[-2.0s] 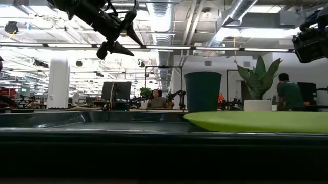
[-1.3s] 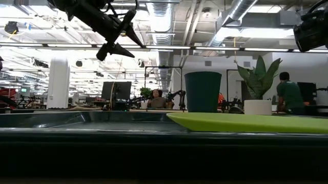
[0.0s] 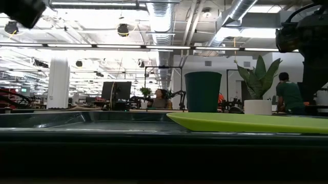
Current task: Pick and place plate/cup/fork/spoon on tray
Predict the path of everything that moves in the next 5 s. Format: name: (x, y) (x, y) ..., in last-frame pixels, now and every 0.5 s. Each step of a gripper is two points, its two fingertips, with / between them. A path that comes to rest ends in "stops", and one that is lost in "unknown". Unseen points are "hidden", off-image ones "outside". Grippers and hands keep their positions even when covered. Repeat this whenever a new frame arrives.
robot's right gripper: (305, 89)/(309, 95) (303, 88)/(307, 95) (303, 88)/(306, 95) (294, 88)/(299, 94) (279, 85)/(285, 92) (274, 84)/(282, 90) stops

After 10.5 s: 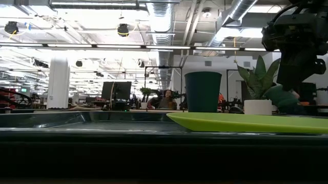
fork with wooden handle: hidden hidden hidden hidden (75, 50) (84, 59) (100, 74) (104, 99) (99, 115) (100, 119) (104, 122)
robot's left gripper: outside outside outside (26, 68)/(26, 68) (86, 61)/(87, 61) (103, 71)/(105, 70) (123, 79)/(125, 78) (124, 102)/(125, 101) (123, 110)/(125, 110) (122, 113)/(124, 113) (116, 123)/(118, 123)
robot's right gripper: (278, 83)/(284, 91) (278, 83)/(284, 91) (276, 82)/(282, 90) (276, 82)/(282, 90) (276, 82)/(283, 90) (282, 82)/(288, 91) (284, 84)/(288, 92) (285, 84)/(288, 92) (281, 84)/(285, 91) stops

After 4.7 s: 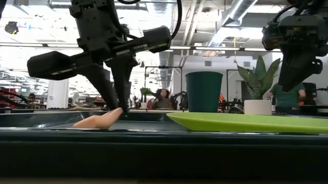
fork with wooden handle: (101, 120) (106, 123) (109, 125) (112, 125) stops
robot's left gripper: (121, 114)/(123, 113) (115, 123)/(119, 123) (107, 125)/(125, 121) (117, 124)/(134, 120) (107, 124)/(124, 122) (24, 76)/(44, 71) outside outside outside outside outside

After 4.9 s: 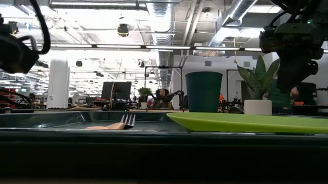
spoon with wooden handle: hidden (10, 68) (52, 74) (71, 102) (74, 116) (73, 116) (76, 117) (88, 118) (97, 121) stops
robot's left gripper: outside (17, 72)/(17, 72) (88, 74)/(88, 74) (97, 99)/(97, 99) (96, 111)/(96, 111) (93, 112)/(93, 112) (92, 116)/(92, 116) (93, 116)/(94, 116) (94, 116)/(99, 115) (109, 81)/(114, 80) (135, 15)/(138, 12)
robot's right gripper: (277, 88)/(281, 93) (275, 87)/(279, 93) (275, 88)/(280, 93) (275, 88)/(280, 93) (275, 88)/(279, 93) (274, 89)/(278, 93) (272, 89)/(277, 93) (272, 89)/(277, 93) (272, 89)/(277, 93) (268, 82)/(271, 87) (253, 28)/(249, 34)

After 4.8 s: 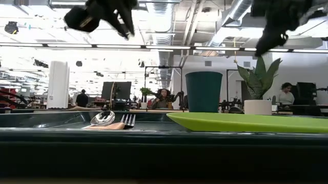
robot's left gripper: (129, 39)/(132, 37) outside outside outside (88, 8)/(86, 5) (81, 22)/(79, 19) (85, 36)/(84, 33) (89, 46)/(88, 44) (90, 54)/(90, 52) stops
robot's right gripper: (256, 50)/(256, 57) (255, 3)/(251, 12) outside outside (277, 2)/(270, 17) (264, 32)/(256, 45) (262, 41)/(255, 52) stops

